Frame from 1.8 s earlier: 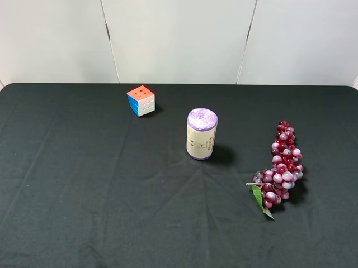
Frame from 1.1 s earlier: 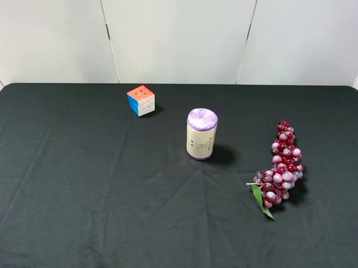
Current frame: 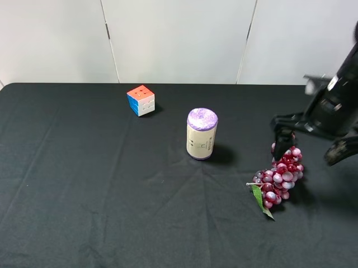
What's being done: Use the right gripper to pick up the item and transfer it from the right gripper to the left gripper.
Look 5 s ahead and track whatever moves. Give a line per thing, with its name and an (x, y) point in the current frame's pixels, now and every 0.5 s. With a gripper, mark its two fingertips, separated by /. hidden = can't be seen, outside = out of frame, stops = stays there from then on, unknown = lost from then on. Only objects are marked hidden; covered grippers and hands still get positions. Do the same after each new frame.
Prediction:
bunch of red grapes: (281, 169) (281, 172) (282, 173) (286, 159) (291, 132) (296, 104) (263, 110) (246, 123) (230, 115) (224, 110) (225, 113)
left gripper: outside outside outside outside outside outside outside outside (76, 133)/(50, 72) (140, 131)/(115, 74) (190, 128)/(173, 87)
right gripper: (276, 160)/(329, 164) (262, 177)/(309, 181) (263, 182)/(297, 183) (272, 160)/(296, 159) (277, 132)/(299, 129) (281, 108)/(300, 103) (253, 123)/(271, 114) (238, 140)/(254, 129) (226, 134)/(241, 121) (220, 128)/(235, 113) (218, 128)/(234, 114)

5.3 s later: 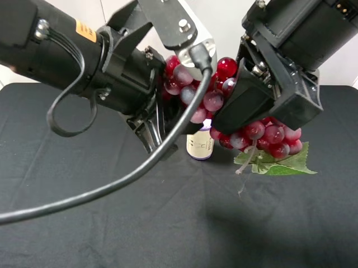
bunch of red grapes: (225, 113) (203, 118) (194, 108) (145, 76) (120, 58) (119, 57) (117, 62) (96, 84) (74, 108) (66, 123) (70, 129)
left gripper: (201, 126)/(190, 98) (197, 120)/(191, 100) (181, 104)/(177, 88) (137, 74)/(135, 58) (115, 52)/(112, 36) (113, 51)/(111, 36) (112, 58)/(110, 42) (89, 82)/(91, 69) (65, 108)/(70, 98) (57, 124)/(64, 116) (66, 131)/(72, 123)
right gripper: (217, 128)/(233, 114) (214, 146)/(228, 88) (224, 140)/(237, 90) (243, 117)/(265, 76) (331, 204)/(351, 186) outside outside outside outside outside outside

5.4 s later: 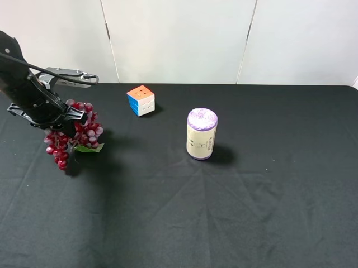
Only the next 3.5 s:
bunch of red grapes: (73, 133) (66, 136) (63, 136) stops
left gripper: (72, 136)/(77, 128) (37, 124)/(74, 127) (7, 114)/(40, 115) outside outside outside outside outside

